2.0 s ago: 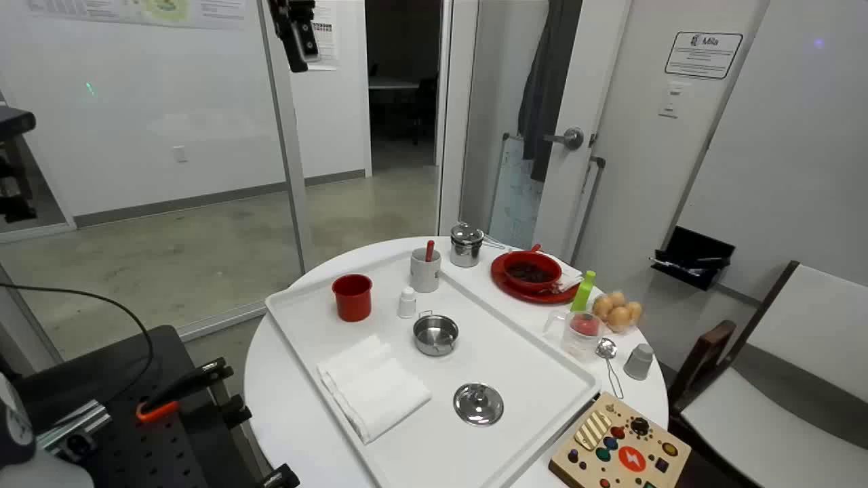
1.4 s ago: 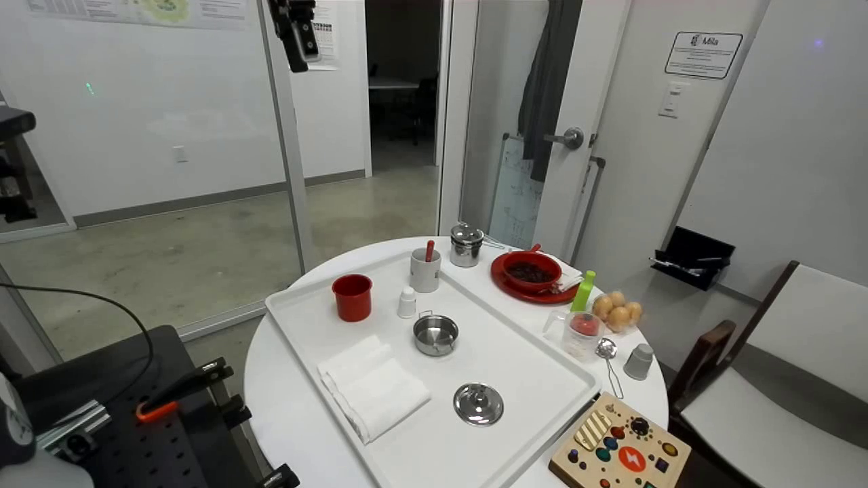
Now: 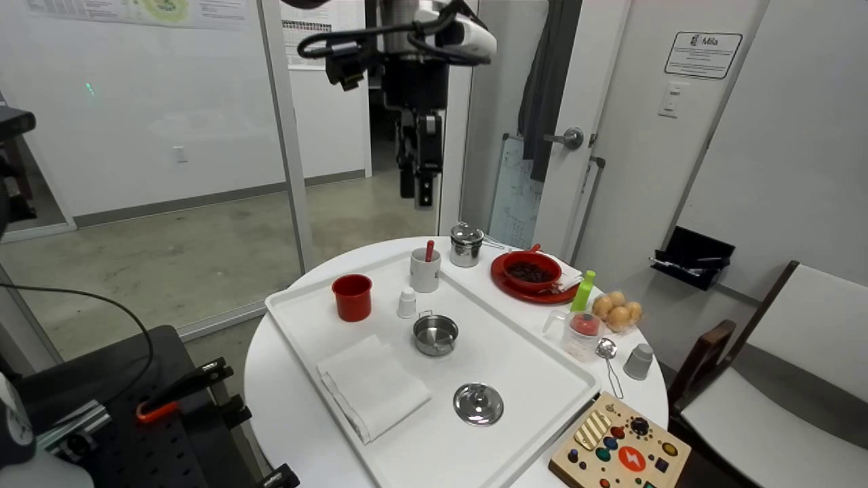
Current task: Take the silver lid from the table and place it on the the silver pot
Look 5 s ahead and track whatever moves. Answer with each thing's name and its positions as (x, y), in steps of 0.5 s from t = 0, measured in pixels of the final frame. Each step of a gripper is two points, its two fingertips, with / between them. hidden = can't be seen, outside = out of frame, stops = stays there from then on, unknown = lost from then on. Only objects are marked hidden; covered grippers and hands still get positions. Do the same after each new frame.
gripper: (429, 211)/(413, 200) (434, 238)/(418, 225) (437, 248)/(423, 234) (465, 286)/(450, 269) (480, 342)/(462, 322) (480, 383)/(462, 361) (488, 387)/(471, 366) (488, 394)/(476, 373) (493, 417)/(476, 387) (490, 414)/(477, 393) (480, 398)/(476, 391)

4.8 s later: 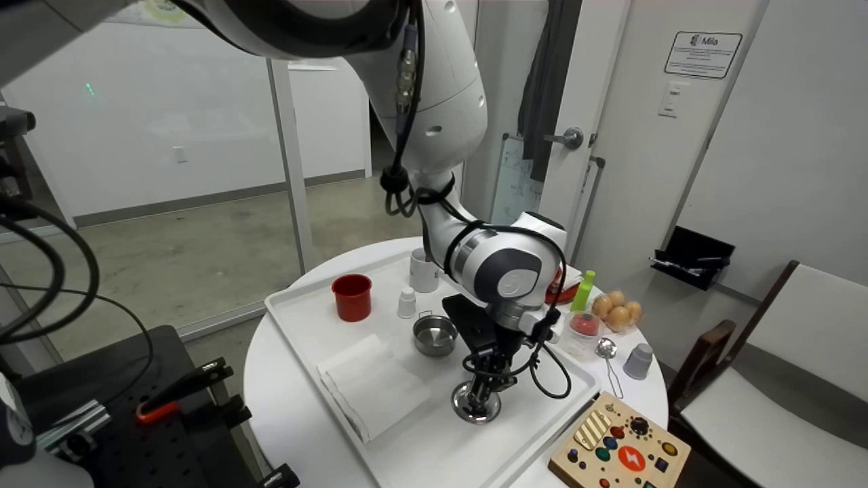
silver lid: (476, 401) (475, 384) (475, 366) (461, 332) (449, 312) (444, 314) (439, 319) (435, 324) stops
gripper: (481, 402)/(476, 393) (477, 397)/(473, 390) (479, 367)/(475, 360) (466, 329)/(462, 324) (453, 308)/(450, 303) (449, 309)/(446, 304) (446, 319)/(443, 314) (440, 320)/(437, 315) (440, 317)/(438, 313) (441, 324)/(438, 319) (441, 326)/(438, 322)

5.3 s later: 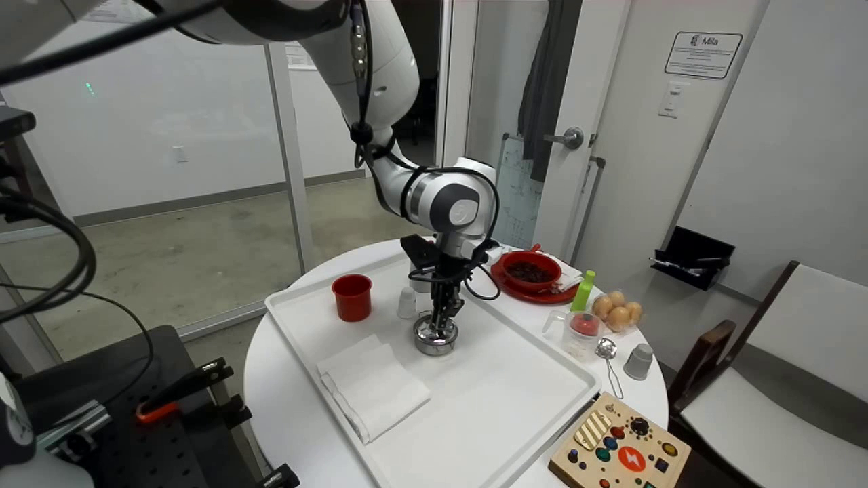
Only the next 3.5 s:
gripper: (440, 329)/(437, 323) (445, 333)/(434, 315) (448, 332)/(434, 310) (446, 330)/(436, 312) (455, 314)/(452, 309) (462, 325)/(460, 323) (467, 329)/(452, 319) (471, 326)/(443, 306)

